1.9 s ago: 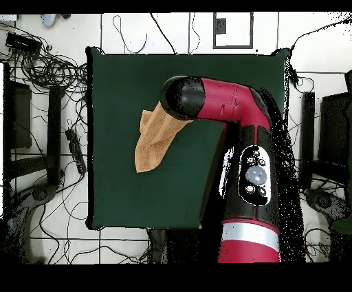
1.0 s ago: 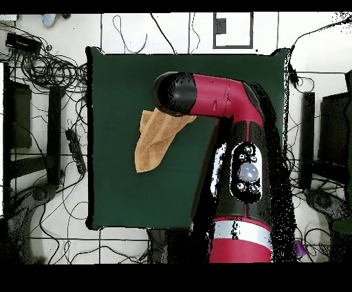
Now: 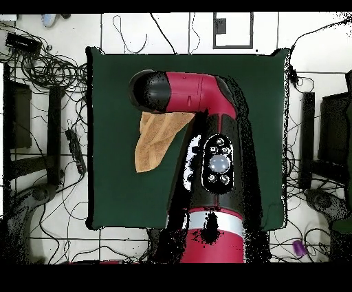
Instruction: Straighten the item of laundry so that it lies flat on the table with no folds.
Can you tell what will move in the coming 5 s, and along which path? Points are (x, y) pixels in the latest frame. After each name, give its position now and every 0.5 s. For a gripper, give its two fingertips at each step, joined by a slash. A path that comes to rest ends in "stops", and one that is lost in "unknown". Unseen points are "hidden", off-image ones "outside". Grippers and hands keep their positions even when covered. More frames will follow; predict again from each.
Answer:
gripper: (168, 84)/(180, 86) (167, 90)/(179, 92) (168, 93)/(179, 94) (169, 96)/(179, 97) (170, 98)/(180, 99) (162, 97)/(173, 99) (158, 96)/(169, 97) (158, 94)/(169, 96) (159, 96)/(169, 97) stops

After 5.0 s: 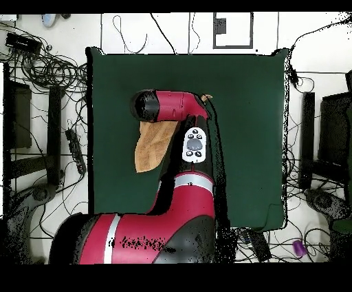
orange towel: (166, 126) (166, 126) (166, 126) (166, 126) (166, 126) (166, 126) (166, 125) (165, 123) (164, 121) (163, 120) (163, 118)
gripper: (160, 97)/(170, 99) (160, 99)/(170, 101) (160, 103)/(170, 104) (160, 101)/(170, 102) (160, 99)/(170, 100) (160, 100)/(170, 101) (160, 105)/(170, 106) (160, 101)/(170, 102) (161, 96)/(166, 97) (163, 95)/(163, 95) (163, 93)/(163, 93)

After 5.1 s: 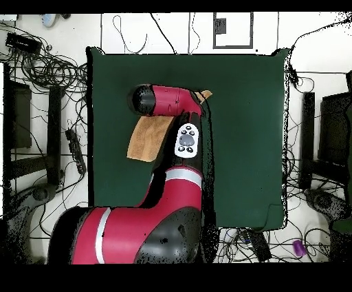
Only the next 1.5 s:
orange towel: (163, 117) (163, 112) (162, 108) (161, 107)
gripper: (162, 91)/(162, 91) (160, 83)/(160, 83) (157, 77)/(157, 77) (152, 74)/(152, 74)

